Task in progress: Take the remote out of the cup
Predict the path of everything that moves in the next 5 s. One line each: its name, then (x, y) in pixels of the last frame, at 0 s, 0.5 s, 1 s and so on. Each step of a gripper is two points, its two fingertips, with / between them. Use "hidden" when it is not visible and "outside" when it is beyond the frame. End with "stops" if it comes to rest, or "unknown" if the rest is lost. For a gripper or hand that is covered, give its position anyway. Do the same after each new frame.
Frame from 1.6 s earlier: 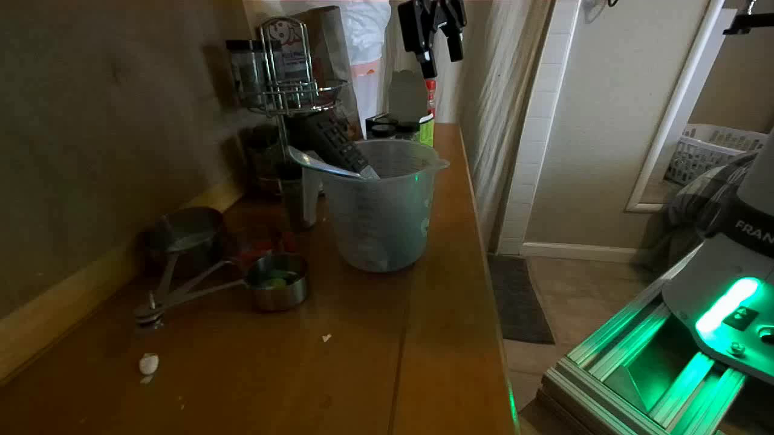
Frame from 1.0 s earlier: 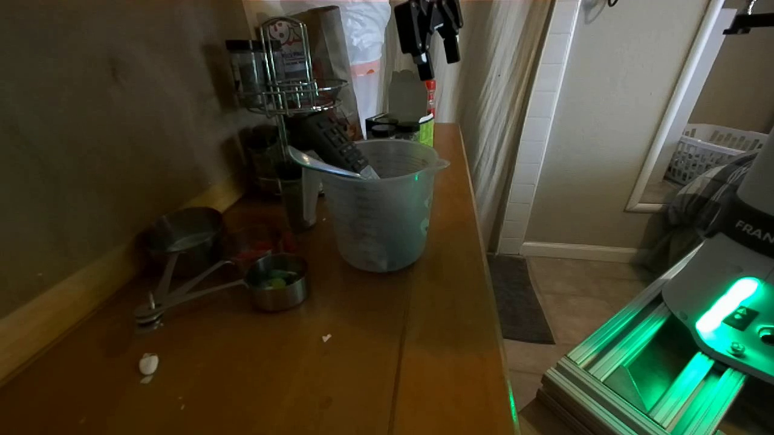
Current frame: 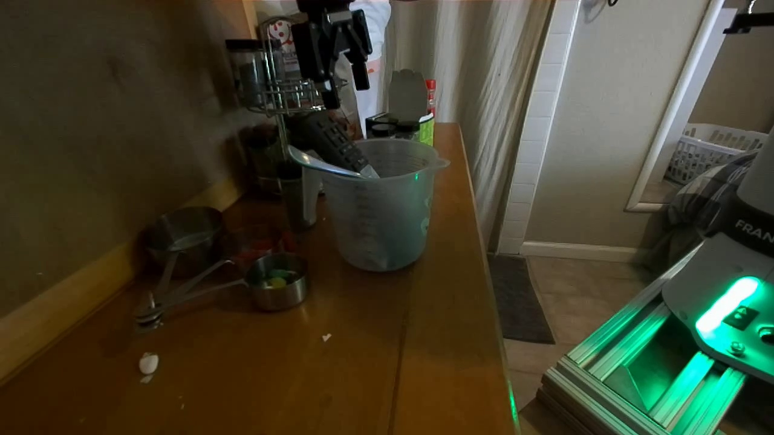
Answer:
black remote control: (360, 174) (360, 174) (360, 174) (360, 174) (360, 174) (360, 174) (360, 173) (360, 170) (350, 131) (366, 78) (401, 28)
metal fork: (342, 172) (342, 172) (342, 172) (342, 172) (342, 172) (342, 172) (343, 171) (343, 169) (346, 169) (349, 176) (353, 188)
gripper: (362, 90)/(335, 108) (386, 72)/(366, 85) (421, 64)/(412, 79) (384, 81)/(364, 90) (352, 94)/(328, 101) (346, 123)/(321, 138) (338, 130)/(311, 146) (334, 138)/(315, 150) (323, 97)/(301, 106) (329, 9)/(305, 9) outside

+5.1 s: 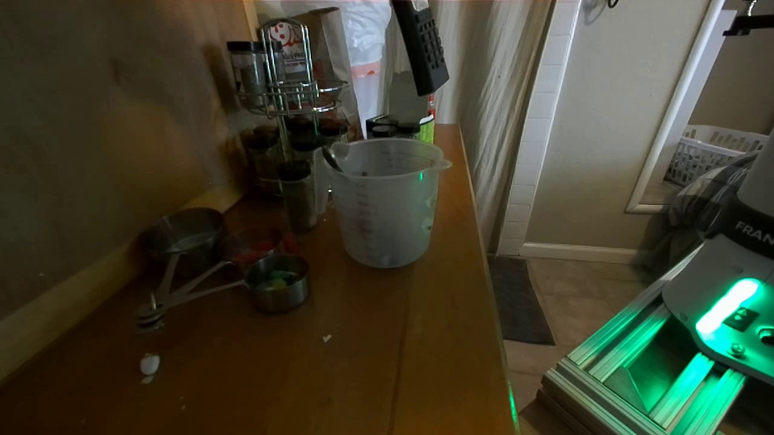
black remote control: (410, 14) (441, 42) (471, 73) (487, 112) (487, 136) (494, 141) (501, 146) (508, 148) (510, 151) (488, 145) (465, 149)
gripper: outside outside (444, 27)/(428, 36) (472, 80)/(450, 88) (470, 93)/(444, 98) (497, 101)/(466, 104) (509, 110)/(477, 110) (526, 116)/(493, 114) (528, 120)/(496, 118) (516, 124)/(485, 117) (494, 126)/(465, 118)

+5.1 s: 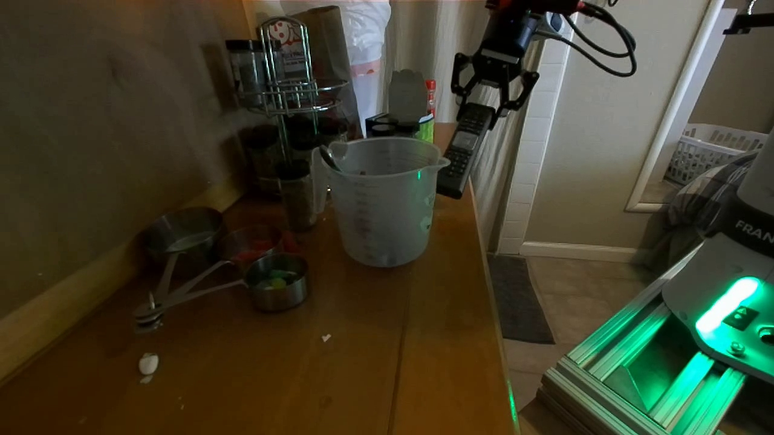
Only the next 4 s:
black remote control: (462, 150) (455, 151) (447, 151) (440, 153) (431, 161) (425, 164) stops
gripper: (491, 129)/(462, 122) (485, 137)/(456, 129) (496, 135)/(470, 125) (483, 148)/(459, 139) (473, 157)/(450, 149) (465, 164)/(442, 156) (464, 167)/(441, 160) (470, 165)/(437, 154) (475, 150)/(436, 138)

